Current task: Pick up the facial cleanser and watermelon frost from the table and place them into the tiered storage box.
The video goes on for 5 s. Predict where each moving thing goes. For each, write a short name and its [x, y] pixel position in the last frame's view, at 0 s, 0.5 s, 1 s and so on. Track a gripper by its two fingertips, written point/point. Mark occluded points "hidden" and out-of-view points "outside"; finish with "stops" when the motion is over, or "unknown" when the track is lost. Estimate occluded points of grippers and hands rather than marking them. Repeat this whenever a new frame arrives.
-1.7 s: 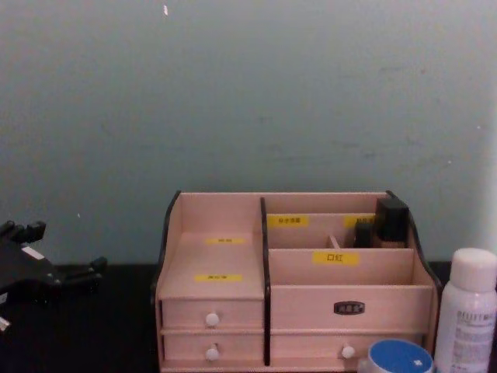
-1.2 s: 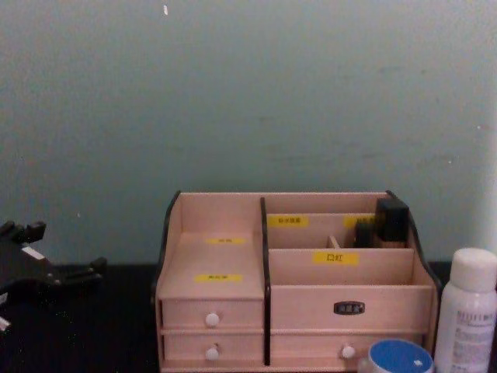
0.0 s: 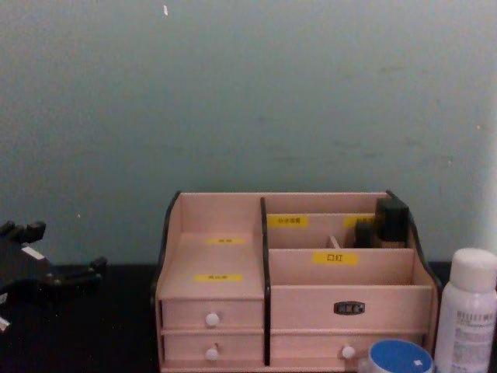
white spray bottle: [466, 334] [466, 334] [466, 334] [466, 334] [466, 334] [467, 333] [467, 332] [472, 304] [459, 239] [406, 190] [357, 173]
robot's right gripper: outside outside [480, 351]/outside [446, 343]/outside [435, 328]/[492, 299] [439, 326]/[488, 301] [447, 322]/[481, 305] [462, 300]/[495, 283] [451, 217]/[482, 205] [386, 171]/[416, 161] [336, 164]/[365, 156]

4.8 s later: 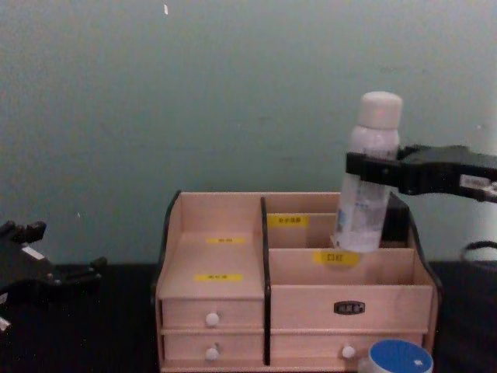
white spray bottle: [369, 173] [339, 175] [327, 174] [315, 178] [314, 203] [314, 219] [312, 224] [307, 227] stops
robot's right gripper: [352, 162]/[380, 153] [324, 164]/[352, 156] [312, 164]/[340, 156] [301, 170]/[328, 162] [300, 195]/[327, 186] [299, 209]/[326, 200] [298, 213]/[325, 203] [291, 214]/[333, 200] [290, 215]/[335, 200] [310, 223]/[356, 205] [348, 260]/[392, 233]

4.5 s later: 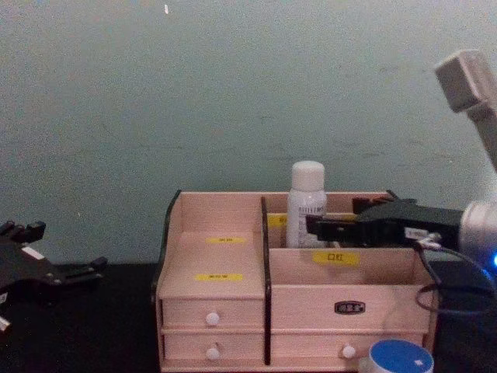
robot's right gripper: [313, 225]/[358, 206] [352, 265]/[396, 238] [390, 329]/[430, 291] outside/[444, 336] outside/[444, 351] outside/[431, 347] outside/[418, 341] outside/[415, 342] outside/[413, 343] outside/[408, 347] [378, 357]/[406, 329]

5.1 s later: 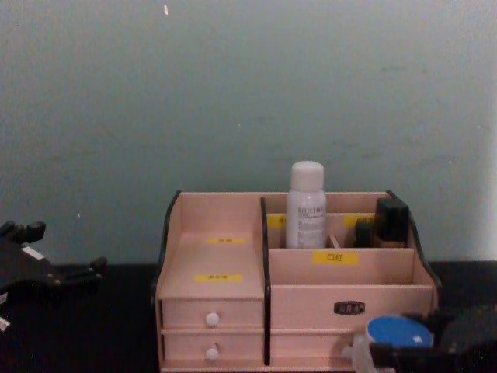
clear jar with blue lid: [394, 361] [361, 284] [311, 245] [266, 216] [238, 215] [229, 230] [226, 239] stops
robot's right gripper: [378, 351]/[405, 323] [342, 273]/[371, 249] [287, 223]/[318, 203] [244, 198]/[276, 182] [216, 199]/[248, 186] [207, 221]/[239, 208] [206, 227]/[237, 213] [202, 229]/[243, 211] [201, 230]/[244, 211] [206, 188]/[250, 170] [256, 148]/[302, 131]

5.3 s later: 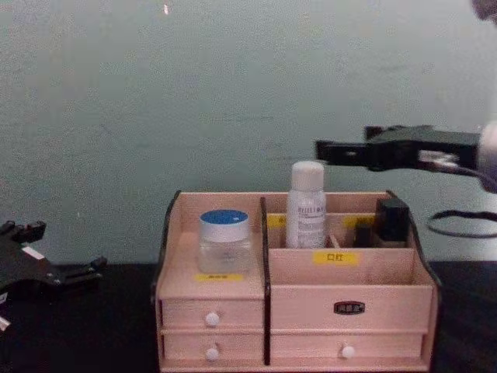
robot's right gripper: [324, 150]/[372, 135] [415, 181]/[469, 165] [452, 223]/outside [458, 267]/outside [456, 277]/outside stops

